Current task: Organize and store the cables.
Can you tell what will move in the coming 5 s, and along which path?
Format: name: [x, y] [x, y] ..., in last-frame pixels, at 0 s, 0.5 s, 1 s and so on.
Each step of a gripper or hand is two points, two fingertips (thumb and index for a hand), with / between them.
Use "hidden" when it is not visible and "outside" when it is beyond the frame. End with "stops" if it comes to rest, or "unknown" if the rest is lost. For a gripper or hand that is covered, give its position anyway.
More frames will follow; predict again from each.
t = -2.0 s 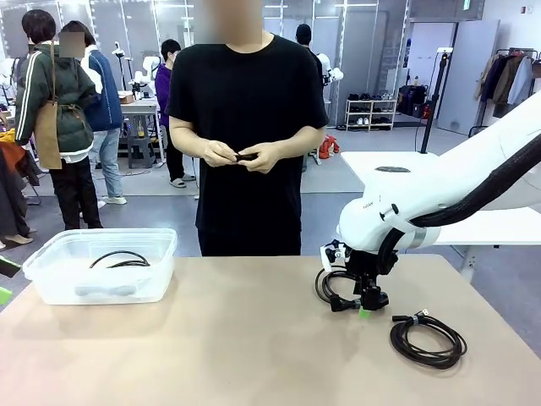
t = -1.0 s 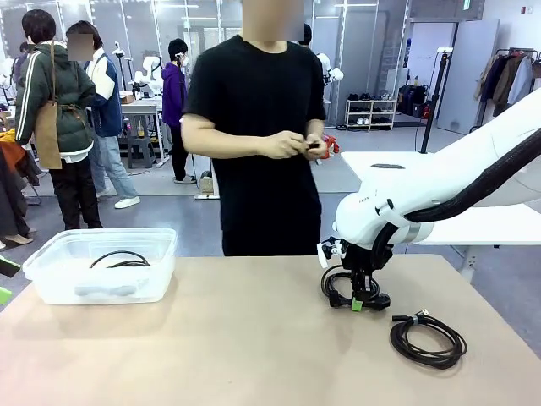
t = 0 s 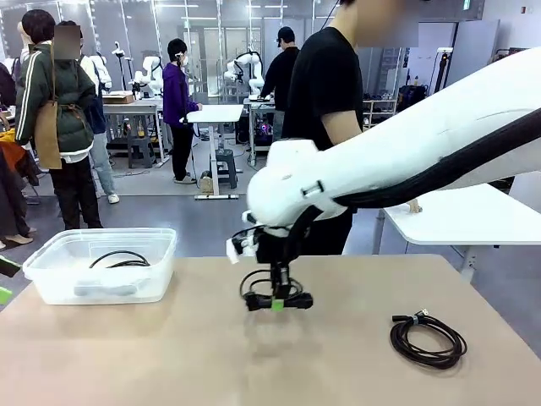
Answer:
coiled black power cord: [275, 291] [254, 306] [250, 310] stops
coiled black extension cable: hidden hidden hidden [262, 155] [243, 153] [253, 150] [260, 149] [258, 150] [257, 151] [254, 154] [254, 157]
hand on the left: outside outside [326, 153]/[324, 159] [249, 153]/[249, 159] [235, 149]/[237, 156] [246, 150]/[248, 157] [253, 150]/[254, 156] [252, 148]/[253, 155] [250, 145]/[251, 153] [247, 151]/[249, 157] [248, 154]/[249, 162]
hand on the right: [411, 209]/[420, 211] outside outside [264, 150]/[263, 157] [240, 149]/[240, 157] [251, 145]/[250, 153] [259, 144]/[257, 152] [257, 145]/[255, 153] [255, 146]/[253, 154] [250, 153]/[249, 160] [252, 155]/[250, 163]
robot's left gripper: [6, 301]/[16, 274] [6, 301]/[16, 274] [6, 301]/[16, 274] [23, 296]/[35, 269] [60, 280]/[69, 253] [145, 299]/[147, 266] [213, 325]/[211, 288] [240, 318]/[236, 283] [247, 323]/[241, 292] [248, 321]/[243, 290] [249, 329]/[244, 297]
robot's right gripper: [279, 304]/[280, 308] [255, 322]/[255, 326] [250, 318]/[251, 332] [255, 302]/[253, 324] [315, 274]/[309, 297] [386, 268]/[379, 293] [451, 268]/[450, 296] [512, 289]/[516, 322] [527, 306]/[532, 341] stops

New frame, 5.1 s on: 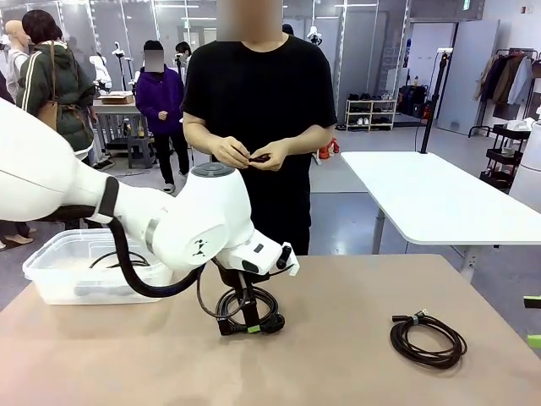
coiled black power cord: [249, 311] [249, 311] [249, 311] [249, 311] [249, 311] [249, 312] [248, 311] [241, 288] [229, 268] [226, 268] [213, 256]
hand on the right: [252, 156]/[250, 163] [247, 156]/[247, 163] [242, 152]/[241, 159] [249, 156]/[248, 163] [254, 161]/[254, 167] [256, 162]/[254, 169] [255, 165]/[257, 173] [252, 166]/[255, 173] [251, 166]/[254, 172] [252, 164]/[251, 169] [252, 160]/[251, 165]
robot's left gripper: [253, 330]/[247, 298] [261, 336]/[255, 307] [252, 339]/[248, 310] [248, 342]/[246, 313] [249, 334]/[249, 330] [250, 337]/[249, 329] [250, 334]/[249, 329] [243, 309]/[243, 303] [225, 287]/[226, 282] [225, 290]/[226, 284] [214, 276]/[216, 270]

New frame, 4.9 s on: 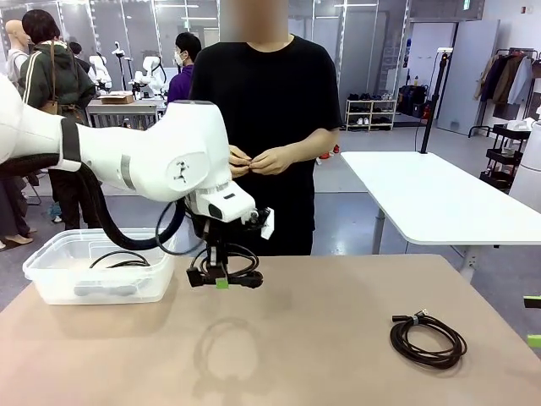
coiled black power cord: [225, 266] [167, 226] [123, 213] [109, 222] [112, 240] [116, 271] stops
coiled black extension cable: [254, 164] [254, 161] [257, 159] [266, 162] [277, 174] [303, 183] [313, 188] [299, 219] [283, 265] [268, 311] [267, 333]
hand on the left: [250, 158]/[249, 163] [251, 157]/[249, 164] [254, 155]/[253, 164] [261, 161]/[260, 170] [273, 170]/[268, 182] [295, 175]/[290, 193] [307, 185]/[297, 198] [296, 216]/[289, 223] [286, 254]/[292, 259] [277, 291]/[295, 296] [282, 279]/[300, 281]
hand on the right: [252, 161]/[251, 166] [253, 158]/[251, 162] [256, 154]/[254, 160] [266, 159]/[267, 166] [283, 171]/[289, 179] [316, 173]/[308, 178] [319, 178]/[314, 186] [312, 199]/[307, 203] [317, 222]/[317, 226] [322, 245]/[326, 249] [328, 246]/[331, 250]
robot's left gripper: [222, 285]/[223, 280] [152, 236]/[155, 232] [101, 221]/[105, 217] [99, 231]/[102, 227] [109, 254]/[111, 251] [103, 258]/[110, 243] [102, 255]/[109, 241] stops

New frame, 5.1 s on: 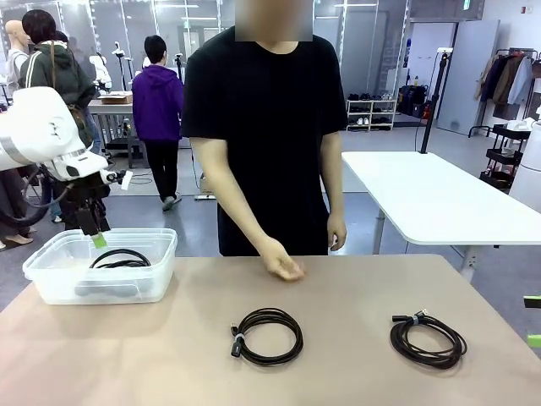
hand on the left: [284, 274]/[301, 276] [200, 253]/[194, 261] [230, 254]/[224, 262] [245, 250]/[239, 258] [246, 241]/[241, 245] [226, 244]/[222, 248] [199, 247]/[196, 253] [174, 246]/[170, 253] [183, 247]/[180, 256] [187, 249]/[183, 256] [191, 250]/[187, 257]
hand on the right: [330, 245]/[332, 250] [320, 253]/[328, 256] [322, 252]/[330, 256] [336, 251]/[342, 255] [343, 253]/[349, 258] [320, 251]/[325, 256] [287, 248]/[290, 254] [257, 250]/[262, 256] [270, 251]/[275, 256] [276, 251]/[281, 257] [281, 252]/[287, 257]
robot's left gripper: [101, 249]/[107, 234] [70, 244]/[78, 228] [52, 273]/[61, 254] [47, 287]/[54, 264] [49, 288]/[57, 265] [70, 288]/[76, 267] [134, 297]/[130, 277] [206, 315]/[185, 291] [236, 313]/[199, 299] [244, 308]/[205, 300] [246, 309]/[207, 300]

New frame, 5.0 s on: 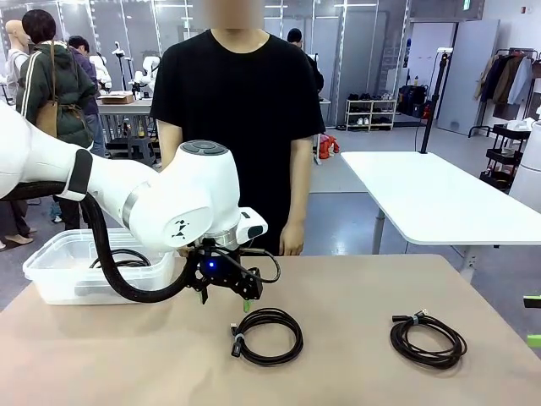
coiled black extension cable: [268, 337] [268, 337] [268, 337] [268, 337] [267, 338] [265, 343] [262, 322] [248, 299] [248, 301] [243, 300] [163, 243]
hand on the left: [191, 250]/[187, 257] [196, 250]/[191, 257] [202, 250]/[197, 257] stops
robot's left gripper: [246, 309]/[207, 300] [244, 311]/[205, 305] [251, 329]/[213, 326] [237, 341]/[230, 341] [243, 344]/[231, 343] [239, 342]/[234, 342] [237, 316]/[232, 316] [222, 295]/[217, 294] [222, 298]/[216, 297] [217, 295]/[211, 294] [138, 241]/[133, 240]

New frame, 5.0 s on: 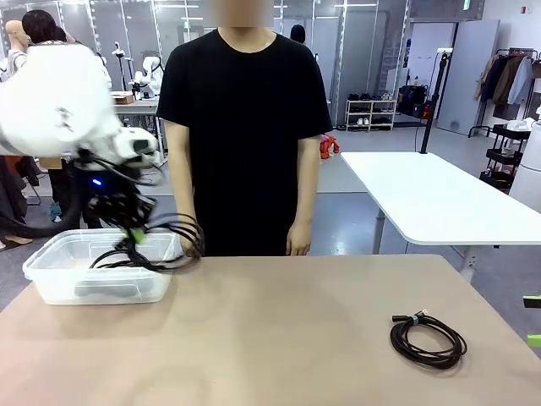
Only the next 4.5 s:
coiled black extension cable: [163, 243] [115, 223] [107, 225] [114, 243] [113, 251] [113, 258] [112, 263] stops
robot's left gripper: [138, 241]/[133, 240] [93, 225]/[88, 225] [87, 229]/[82, 229] [94, 245]/[89, 245] [103, 252]/[85, 252] [104, 249]/[81, 250] [106, 245]/[74, 246] [107, 245]/[75, 246] [107, 245]/[75, 246] [114, 236]/[84, 236]

